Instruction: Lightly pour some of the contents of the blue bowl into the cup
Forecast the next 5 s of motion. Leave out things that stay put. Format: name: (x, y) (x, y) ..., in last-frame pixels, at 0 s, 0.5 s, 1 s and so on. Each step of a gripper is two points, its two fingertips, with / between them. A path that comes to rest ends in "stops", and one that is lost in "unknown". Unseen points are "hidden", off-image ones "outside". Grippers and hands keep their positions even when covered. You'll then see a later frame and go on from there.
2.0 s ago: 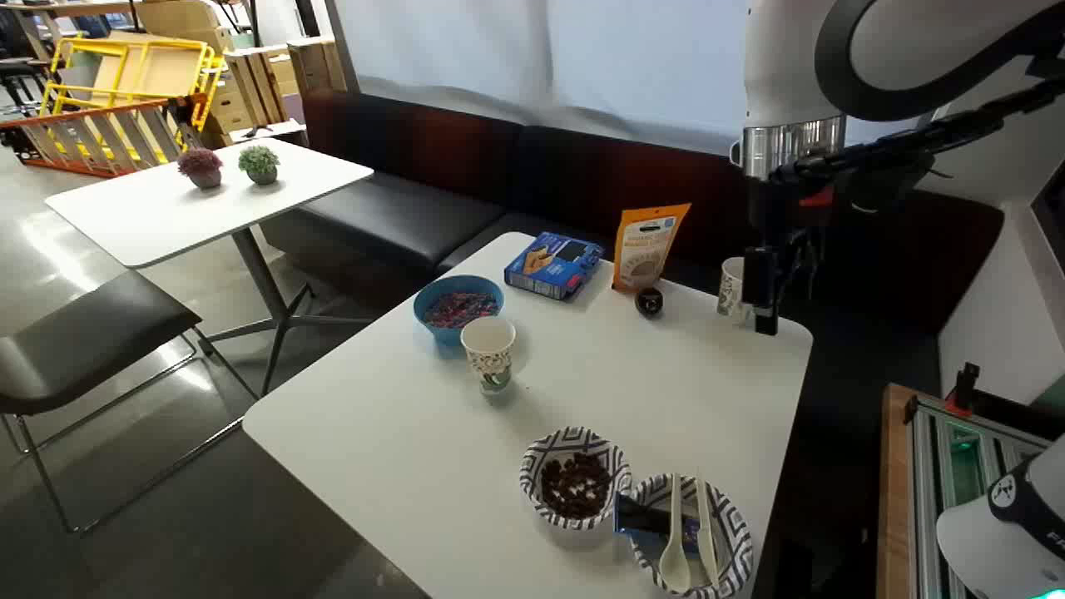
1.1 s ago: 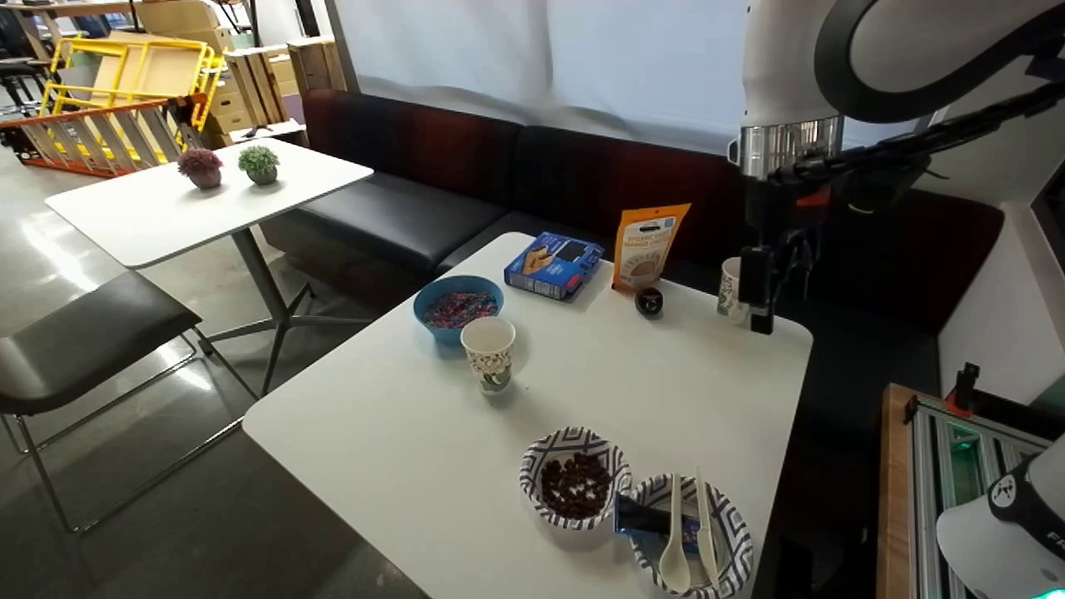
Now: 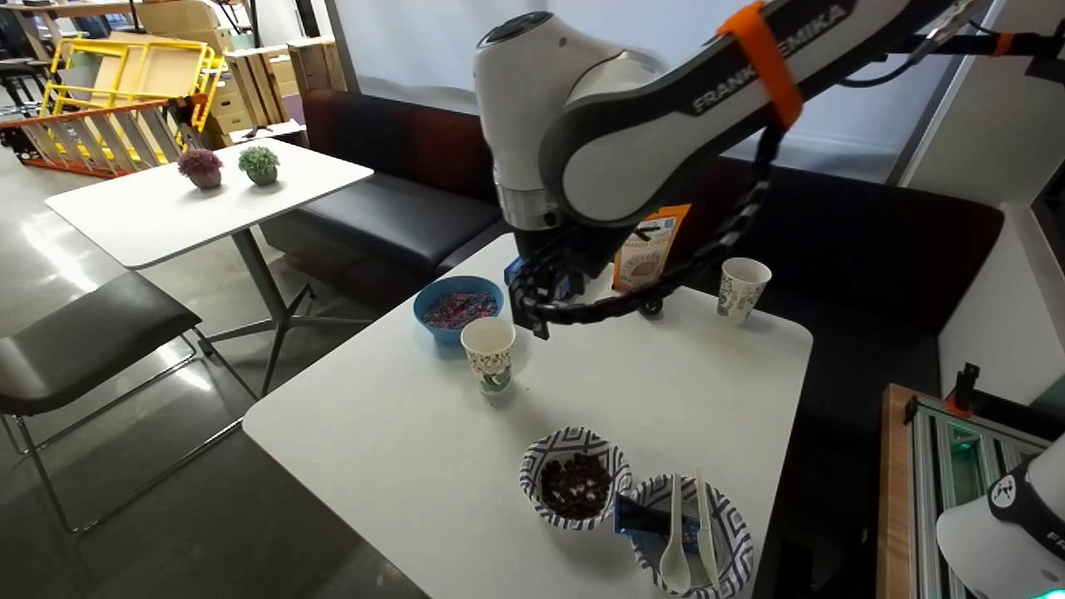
gripper: (575, 292)/(544, 333) (492, 298)/(462, 342) (454, 293)/(424, 335) (453, 290)/(423, 332) (454, 299)/(428, 341) (442, 309)/(427, 340) (436, 314)/(426, 333) (434, 321)/(430, 328) (433, 323)/(431, 325) (423, 327)/(422, 329) (408, 329)/(406, 331)

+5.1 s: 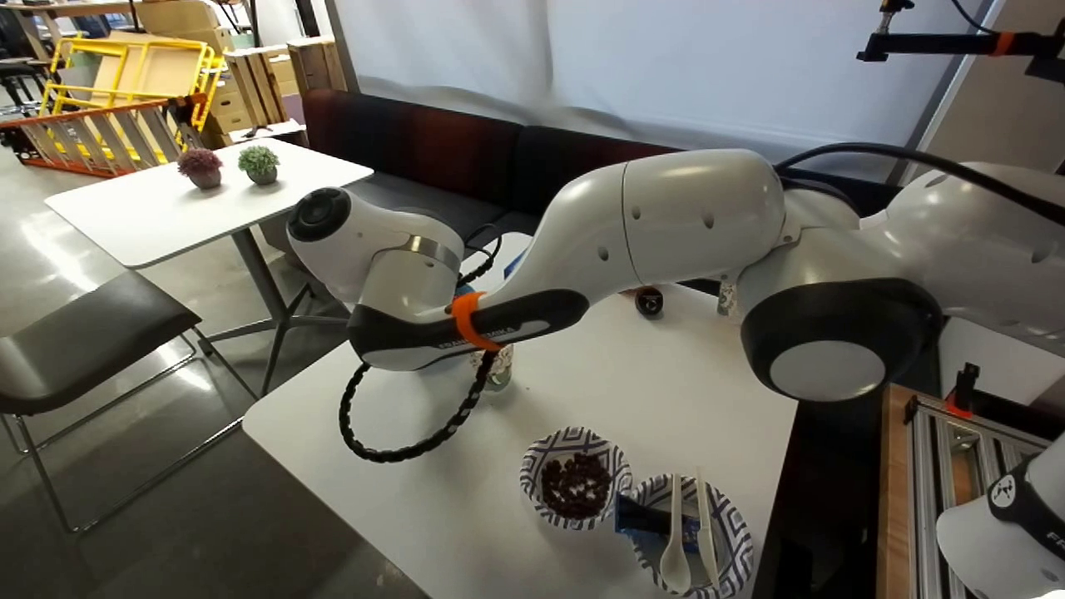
blue bowl: (449, 311) (434, 311) (418, 311) (411, 310) (411, 315) (406, 315) (401, 315) (394, 298) (386, 276) (389, 278) (395, 288)
gripper: (406, 329)/(404, 332) (401, 331)/(400, 333) (382, 341)/(381, 344) (370, 341)/(368, 344) (368, 347)/(366, 350) (369, 349)/(367, 352) (359, 356)/(358, 359) (351, 323)/(350, 326) (341, 297)/(339, 300) (339, 293)/(337, 296) (351, 300)/(349, 303)

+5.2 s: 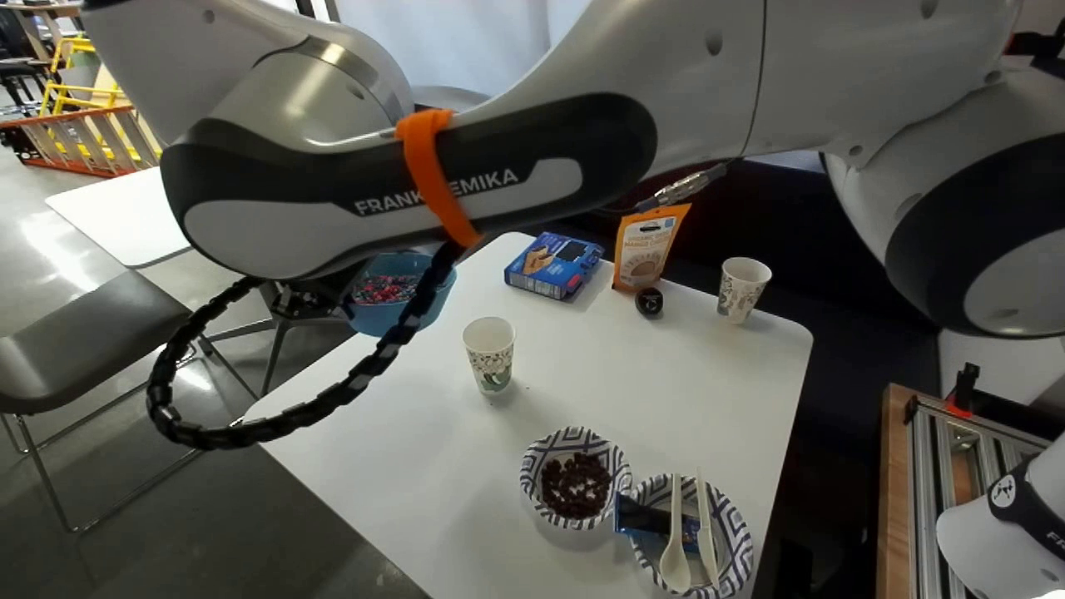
blue bowl: (398, 293) (404, 305) (411, 318) (421, 334) (425, 341) (429, 340) (433, 338) (440, 339) (448, 342) stops
gripper: (351, 306)/(349, 309) (365, 328)/(362, 331) (367, 328)/(365, 331) (383, 349)/(381, 352) (375, 352)/(372, 355) (380, 335)/(377, 337) (387, 328)/(384, 330) (392, 330)/(388, 332) (406, 328)/(403, 329) (412, 321)/(409, 323) (418, 329)/(415, 330)

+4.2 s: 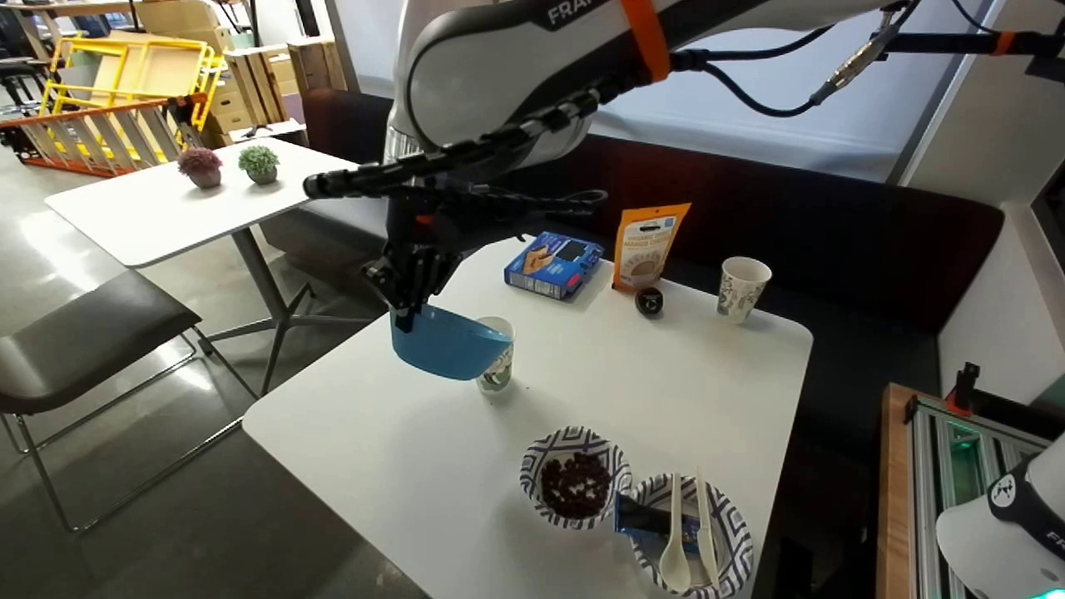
blue bowl: (451, 343) (453, 345) (455, 348) (455, 350) (453, 349) (444, 333) (435, 317) (428, 304) (430, 304) (433, 305) (439, 313)
gripper: (410, 326)/(407, 327) (413, 319)/(410, 320) (418, 329)/(415, 330) (419, 335)/(416, 337) (418, 335)/(415, 336) (407, 322)/(404, 323) (399, 294)/(396, 295) (398, 279)/(395, 279) (403, 278)/(399, 278) stops

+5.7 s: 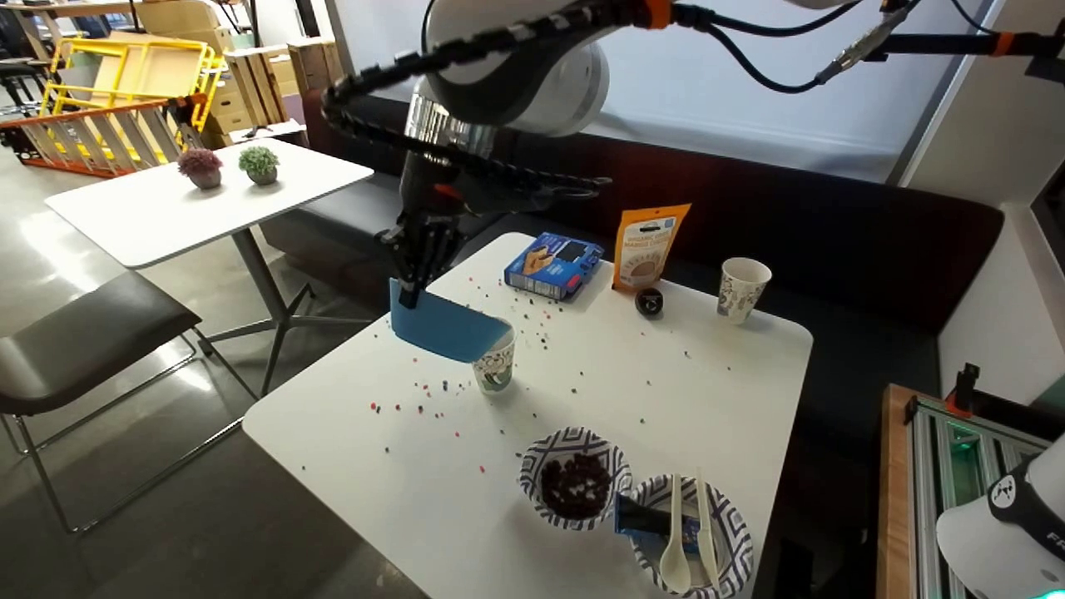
blue bowl: (448, 323) (438, 327) (429, 332) (416, 336) (398, 342) (382, 348) (380, 354) (378, 359) (382, 356) (396, 340) (398, 340)
gripper: (413, 303)/(410, 304) (422, 318)/(419, 321) (418, 332)/(417, 335) (387, 368)/(386, 372) (359, 391)/(358, 394) (349, 383)/(348, 386) (350, 393)/(349, 396) (345, 395)/(343, 399) (349, 398)/(348, 402) (371, 366)/(370, 369) (379, 364)/(378, 367)

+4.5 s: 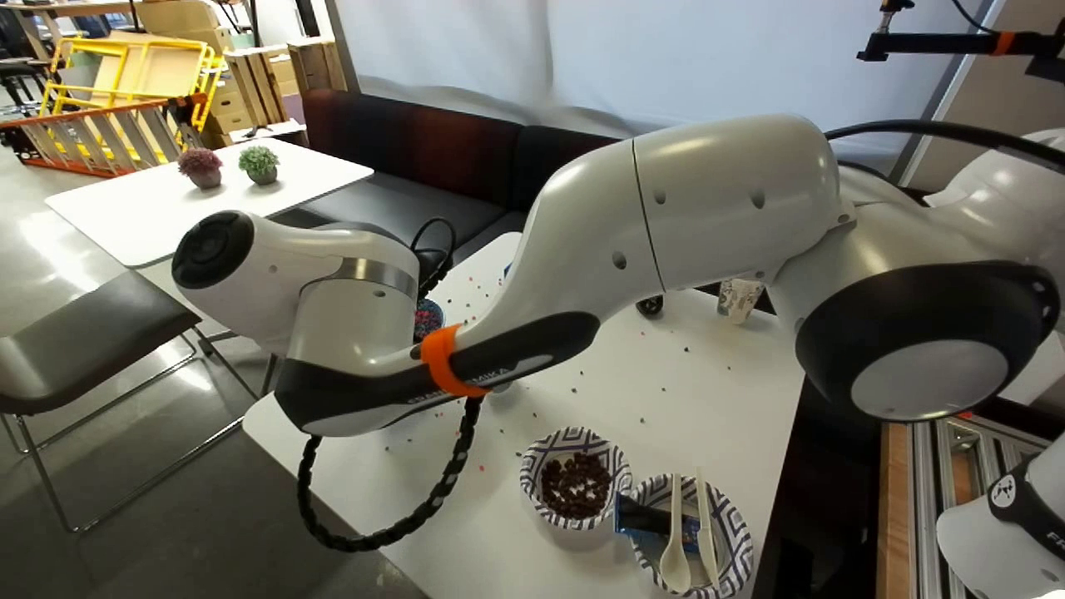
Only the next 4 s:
gripper: (370, 368)/(369, 371) (379, 363)/(378, 366) (381, 371)/(380, 374) (381, 368)/(381, 371) (387, 368)/(386, 371) (366, 340)/(359, 370) (355, 295)/(317, 348) (356, 268)/(295, 309) (398, 240)/(342, 272)

